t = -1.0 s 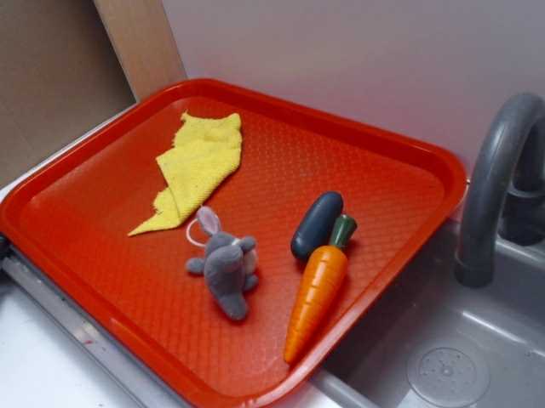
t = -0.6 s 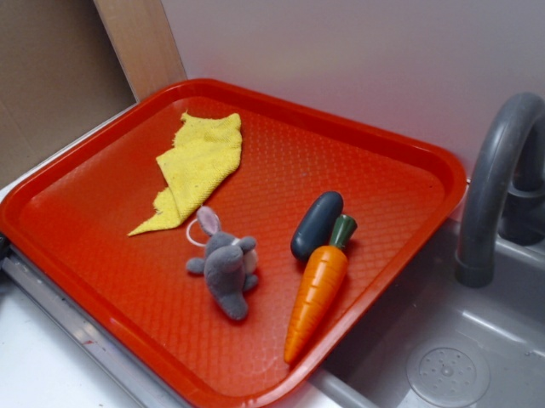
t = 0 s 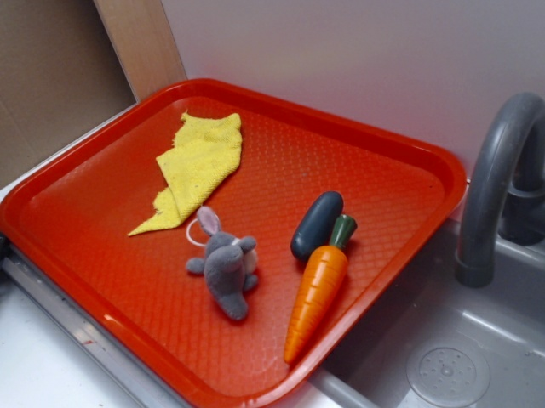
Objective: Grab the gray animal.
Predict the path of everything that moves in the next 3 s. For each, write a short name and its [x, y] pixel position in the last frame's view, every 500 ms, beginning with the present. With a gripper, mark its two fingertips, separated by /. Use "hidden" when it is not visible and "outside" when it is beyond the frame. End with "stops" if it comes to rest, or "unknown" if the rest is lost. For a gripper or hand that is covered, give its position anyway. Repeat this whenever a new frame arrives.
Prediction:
gray plush rabbit: [224, 266] [226, 267] [238, 271] [249, 275] [234, 252] [178, 188] [145, 149]
orange toy carrot: [318, 288] [319, 289] [323, 291] [327, 293] [327, 298] [321, 306] [318, 311]
dark green toy cucumber: [317, 225] [321, 225] [339, 227] [358, 228] [364, 228] [351, 227] [343, 227]
robot's right gripper: outside [145, 56]/[106, 99] [208, 157]/[133, 190] [258, 253]/[180, 260] [297, 296]/[224, 301] [222, 258]/[171, 271] [98, 98]/[62, 114]

